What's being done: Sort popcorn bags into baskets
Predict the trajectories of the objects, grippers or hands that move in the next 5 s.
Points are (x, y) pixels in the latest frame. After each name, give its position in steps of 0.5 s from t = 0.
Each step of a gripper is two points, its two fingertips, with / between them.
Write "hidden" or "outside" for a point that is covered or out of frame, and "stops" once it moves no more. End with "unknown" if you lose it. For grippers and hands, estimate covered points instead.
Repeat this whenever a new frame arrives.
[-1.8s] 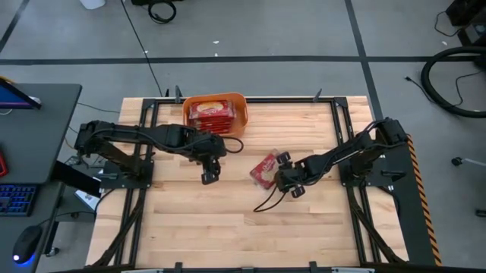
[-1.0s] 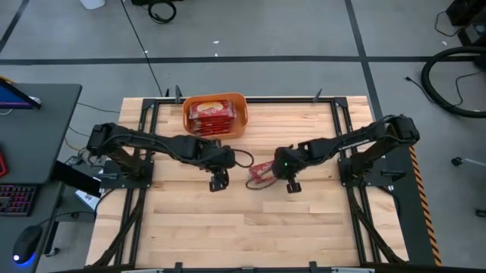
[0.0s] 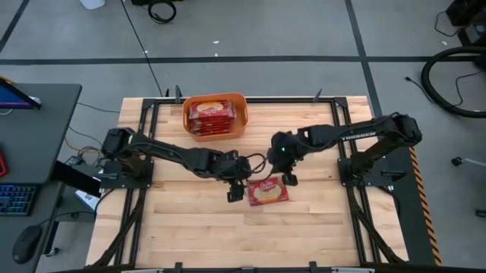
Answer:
red popcorn bag: (267, 191) (268, 191) (268, 190) (267, 190) (265, 187) (263, 185) (262, 183) (262, 182) stops
robot's left gripper: (245, 172)/(247, 186) (248, 186)/(244, 198) (251, 192)/(246, 198) (249, 196)/(246, 199) (247, 196)/(247, 196) (249, 191)/(249, 192) (250, 189)/(250, 189) (251, 176)/(250, 181) (250, 180)/(250, 184) (250, 182)/(249, 185) (250, 177)/(250, 181)
robot's right gripper: (272, 174)/(271, 173) (284, 182)/(283, 179) (287, 185)/(287, 183) (284, 187)/(284, 185) (281, 190)/(281, 187) (276, 193)/(275, 184) (268, 195)/(266, 183) (275, 195)/(273, 185) (276, 193)/(273, 183) (272, 183)/(270, 177) (269, 184)/(269, 184)

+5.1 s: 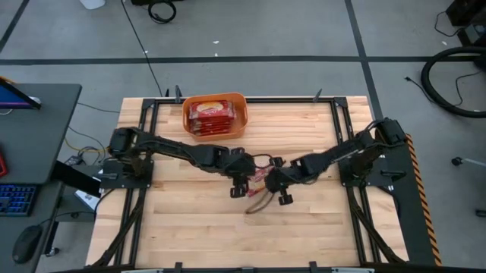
red popcorn bag: (259, 180) (254, 169) (252, 163) (247, 161) (234, 148) (219, 119) (214, 112) (212, 110) stops
robot's left gripper: (251, 175)/(251, 179) (249, 170)/(250, 181) (244, 170)/(244, 178) (242, 169)/(242, 171) (235, 150)/(235, 151) (224, 128)/(224, 129) (211, 109)/(211, 110) (201, 107)/(202, 111) (199, 110)/(203, 116) (204, 115)/(208, 120) (199, 128)/(201, 131)
robot's right gripper: (269, 185)/(269, 185) (264, 177)/(264, 176) (257, 170)/(257, 170) (259, 171)/(259, 169) (263, 172)/(264, 167) (271, 172)/(271, 167) (269, 173)/(269, 167) (269, 174)/(270, 169) (271, 171)/(272, 166) (261, 173)/(261, 169) (277, 162)/(276, 160)

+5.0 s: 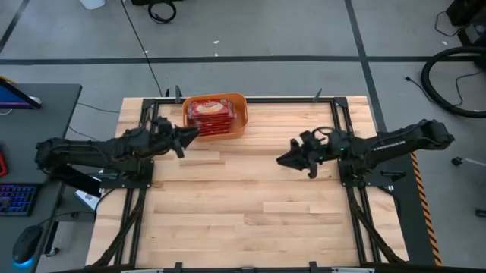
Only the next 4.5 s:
robot's left gripper: (199, 128)/(201, 131) (185, 126)/(186, 128) (183, 131)/(183, 132) (187, 138)/(188, 139) stops
robot's right gripper: (277, 162)/(276, 160) (293, 155)/(292, 154) (303, 149)/(303, 147) (307, 148)/(307, 147) (303, 151)/(303, 150) (303, 157)/(303, 153) stops

